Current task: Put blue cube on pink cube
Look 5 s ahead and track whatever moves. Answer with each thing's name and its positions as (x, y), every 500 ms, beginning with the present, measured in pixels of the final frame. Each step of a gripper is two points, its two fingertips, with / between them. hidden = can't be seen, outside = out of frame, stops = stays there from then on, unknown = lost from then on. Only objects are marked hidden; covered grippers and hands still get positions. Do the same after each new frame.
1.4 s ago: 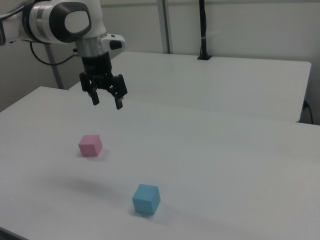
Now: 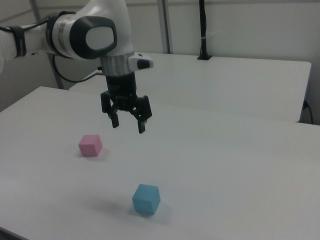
blue cube: (146, 199) (146, 199) (146, 198) (145, 197) (146, 199) (146, 200) (146, 200) (133, 168) (119, 133) (105, 104) (91, 105)
black two-finger gripper: (115, 127)/(142, 132) (133, 148)/(162, 154) (134, 166)/(162, 170) (136, 184)/(163, 187) (133, 189)/(161, 191) (132, 191)/(158, 193) (134, 196)/(155, 199) (121, 164)/(142, 168) (107, 128)/(127, 133) (93, 99)/(112, 105) (81, 100)/(97, 105)

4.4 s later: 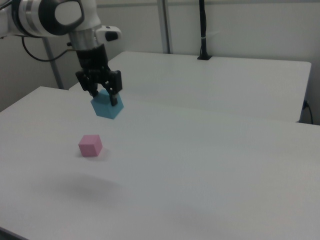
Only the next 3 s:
blue cube: (107, 104) (94, 105) (81, 106) (84, 118) (87, 130) (88, 134) (87, 134)
black two-finger gripper: (95, 99)/(114, 104) (83, 100)/(100, 105) (71, 102)/(87, 106) (75, 113)/(90, 117) (78, 125)/(93, 129) (78, 129)/(94, 132) (76, 130)/(95, 130)

